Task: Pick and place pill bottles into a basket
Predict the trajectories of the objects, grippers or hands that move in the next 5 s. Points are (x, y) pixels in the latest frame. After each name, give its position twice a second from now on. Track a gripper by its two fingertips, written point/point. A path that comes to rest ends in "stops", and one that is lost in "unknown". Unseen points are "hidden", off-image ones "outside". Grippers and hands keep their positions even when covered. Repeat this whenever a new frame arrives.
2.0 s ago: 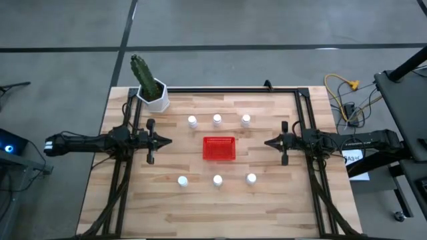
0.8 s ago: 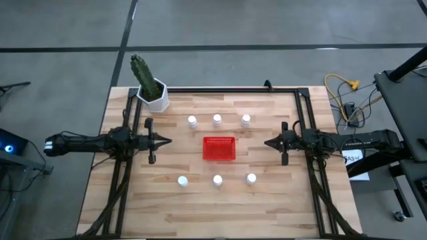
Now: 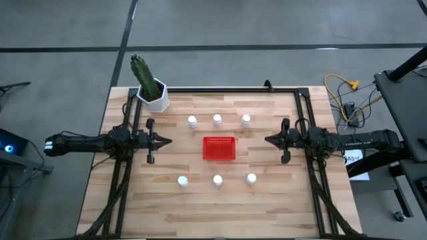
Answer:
robot's left gripper: (173, 143)/(173, 143) (173, 142)/(173, 142) (173, 140)/(173, 141) (174, 137)/(174, 146) (174, 128)/(177, 140) (179, 128)/(182, 139) (180, 126)/(185, 137) (181, 126)/(186, 136) (180, 125)/(186, 134) (182, 124)/(188, 133) (182, 123)/(189, 131)

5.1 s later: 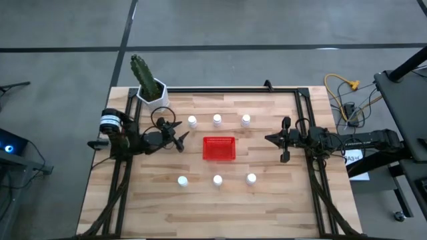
robot's left gripper: (182, 122)/(189, 131) (182, 121)/(189, 129) (185, 122)/(192, 130) (188, 122)/(195, 129) (189, 119)/(196, 127) (190, 119)/(197, 127) (190, 119)/(197, 127) (192, 121)/(196, 125) (196, 119)/(199, 124) (199, 124)/(201, 129) (199, 125)/(201, 131)

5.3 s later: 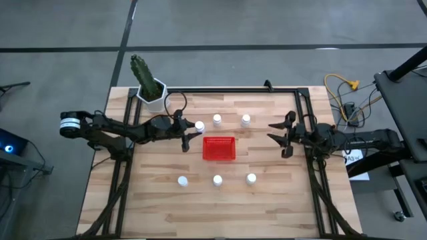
white pill bottle: (200, 127) (200, 128) (201, 129) (201, 131) (201, 132) (202, 132) (209, 132) (216, 133) stops
robot's left gripper: (200, 126)/(202, 132) (200, 126)/(202, 132) (201, 127)/(203, 134) (202, 130)/(202, 136) (202, 130)/(202, 137) (204, 130)/(204, 137) (210, 130)/(211, 136) (217, 131)/(217, 138) stops
robot's right gripper: (267, 134)/(268, 126) (259, 132)/(261, 118) (244, 135)/(246, 121) (235, 130)/(237, 116) (227, 127)/(227, 114) (215, 130)/(214, 117) (212, 129)/(211, 117) (215, 134)/(214, 122) (216, 136)/(214, 125) stops

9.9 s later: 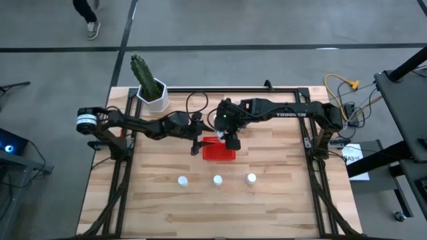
white pill bottle: (221, 137) (223, 139) (225, 141) (225, 143) (225, 143) (225, 144) (225, 143) hidden hidden hidden hidden
red plastic basket: (219, 148) (219, 148) (219, 148) (219, 148) (219, 148) (219, 148) (219, 147) (227, 145) stops
robot's left gripper: (214, 131)/(214, 142) (202, 130)/(201, 142) (189, 126)/(190, 138) stops
robot's right gripper: (221, 138)/(221, 132) (222, 141)/(222, 136) (225, 144)/(224, 138) (224, 145)/(224, 139) (225, 145)/(224, 140) (225, 146)/(224, 141) (226, 145)/(226, 139) (227, 147)/(228, 138) (227, 147)/(227, 138) (225, 145)/(225, 137) (223, 142)/(223, 135)

